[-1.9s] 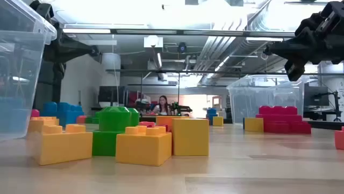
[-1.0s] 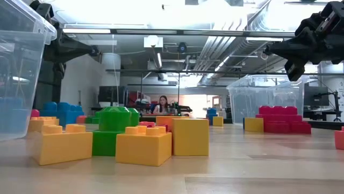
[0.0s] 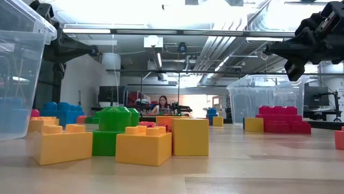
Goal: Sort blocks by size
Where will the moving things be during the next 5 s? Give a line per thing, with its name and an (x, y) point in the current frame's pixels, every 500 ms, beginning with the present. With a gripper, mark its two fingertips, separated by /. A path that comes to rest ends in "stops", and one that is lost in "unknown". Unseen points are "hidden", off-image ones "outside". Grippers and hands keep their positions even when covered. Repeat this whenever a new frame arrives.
large blue studded block: (75, 114) (75, 114) (75, 114) (75, 114) (75, 114) (75, 114) (75, 114) (75, 114) (75, 113) (85, 97) (104, 48)
robot's left gripper: (91, 46)/(91, 46) (91, 46)/(91, 46) (91, 46)/(91, 46) (85, 9)/(85, 9) (100, 39)/(103, 38) (78, 74)/(87, 77) (68, 102)/(78, 105) (70, 108)/(80, 110) (69, 112)/(78, 114) (82, 94)/(86, 94) (88, 22)/(90, 16)

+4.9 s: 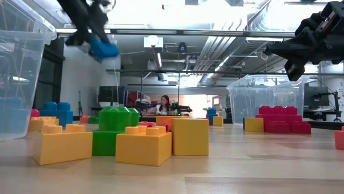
large blue studded block: (56, 115) (56, 115) (56, 115) (56, 115) (56, 115) (56, 115) (56, 115) (67, 109) (59, 72) (46, 27) (39, 1)
clear plastic bin: (23, 69) (23, 69) (23, 69) (23, 69) (23, 69) (23, 69) (23, 69) (23, 69) (17, 51) (10, 29) (5, 15)
robot's left gripper: (101, 43)/(103, 39) outside outside (64, 70)/(57, 64) (70, 91)/(61, 89) (64, 101)/(53, 101) (64, 113)/(53, 114) (70, 110)/(66, 110) (95, 76)/(94, 74) outside outside

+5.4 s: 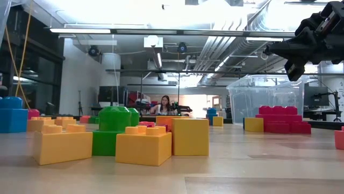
large blue studded block: (10, 115) (10, 115) (10, 115) (10, 115) (10, 115) (10, 115) (10, 115) (10, 115) (10, 115) (10, 115) (19, 116)
clear plastic bin: (5, 15) (26, 48) (40, 70) (40, 70) (36, 71) (31, 73) stops
red studded block: (32, 117) (32, 117) (32, 117) (32, 117) (32, 117) (32, 117) (32, 117) (32, 117) (32, 117) (32, 117) (42, 118)
small yellow studded block: (41, 124) (41, 124) (41, 124) (41, 124) (41, 124) (41, 124) (41, 124) (41, 124) (41, 124) (41, 124) (51, 124)
robot's left gripper: outside (7, 23)/outside (74, 19)/(59, 5) (77, 54)/(76, 54) (31, 55)/(31, 55) (11, 46)/(11, 46) (57, 57)/(57, 57) (27, 73)/(39, 72) outside/(25, 80) outside/(13, 93) (7, 95)/(29, 95)

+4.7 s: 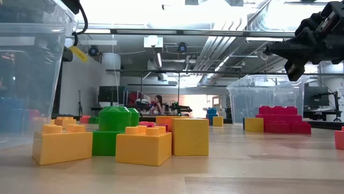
large blue studded block: (10, 115) (25, 116) (32, 116) (32, 116) (32, 116) (36, 111) (53, 86) (70, 61) hidden hidden (1, 92)
red studded block: (32, 117) (49, 118) (57, 118) stops
small yellow studded block: (41, 124) (58, 124) (65, 124) stops
robot's left gripper: outside/(15, 93) (21, 96)/(37, 96) (47, 77)/(44, 73) (44, 86)/(19, 81) (46, 94)/(17, 89) (44, 106)/(15, 102) (41, 117)/(21, 116) (64, 73)/(56, 72) outside outside outside

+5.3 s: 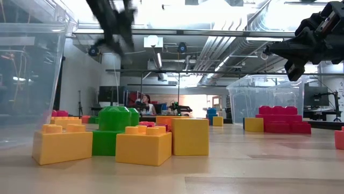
robot's left gripper: (124, 59)/(132, 53) (98, 105)/(108, 106) (101, 112)/(112, 113) (108, 110)/(113, 110) (116, 100)/(116, 100) (112, 103)/(120, 102) (109, 109)/(122, 108) (105, 115)/(118, 114) (114, 114)/(117, 114) (120, 97)/(120, 97) (130, 41)/(130, 41)

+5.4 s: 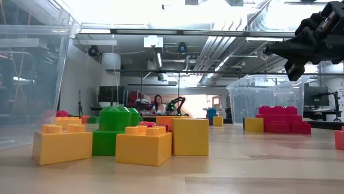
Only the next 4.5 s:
robot's left gripper: outside outside outside outside (159, 4)/outside outside outside outside (123, 1)/outside (123, 1)/outside
robot's right gripper: (270, 50)/(270, 51) (270, 50)/(270, 51) (270, 50)/(270, 51) (267, 41)/(266, 41) outside (270, 56)/(269, 61) (284, 104)/(274, 104) (277, 103)/(267, 102) (264, 107)/(256, 106) (268, 106)/(259, 106)

